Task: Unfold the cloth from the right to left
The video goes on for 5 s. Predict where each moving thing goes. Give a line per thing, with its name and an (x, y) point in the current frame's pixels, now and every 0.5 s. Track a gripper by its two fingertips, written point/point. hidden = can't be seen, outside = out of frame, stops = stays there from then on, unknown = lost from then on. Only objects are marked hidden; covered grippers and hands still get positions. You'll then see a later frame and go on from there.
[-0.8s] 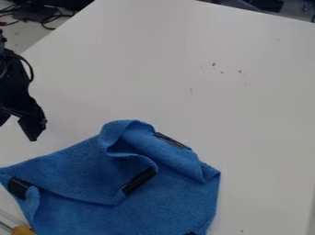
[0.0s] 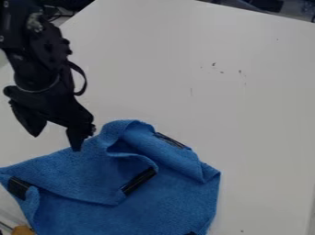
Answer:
black gripper: (77, 151)/(36, 137) (132, 185)/(85, 172) (158, 198)/(116, 188) (164, 201)/(127, 192) (157, 195)/(117, 185) (151, 179)/(112, 171) (146, 174)/(116, 169) (141, 170)/(119, 166) (144, 170)/(112, 165) (136, 166)/(108, 161) (123, 162)/(112, 161)

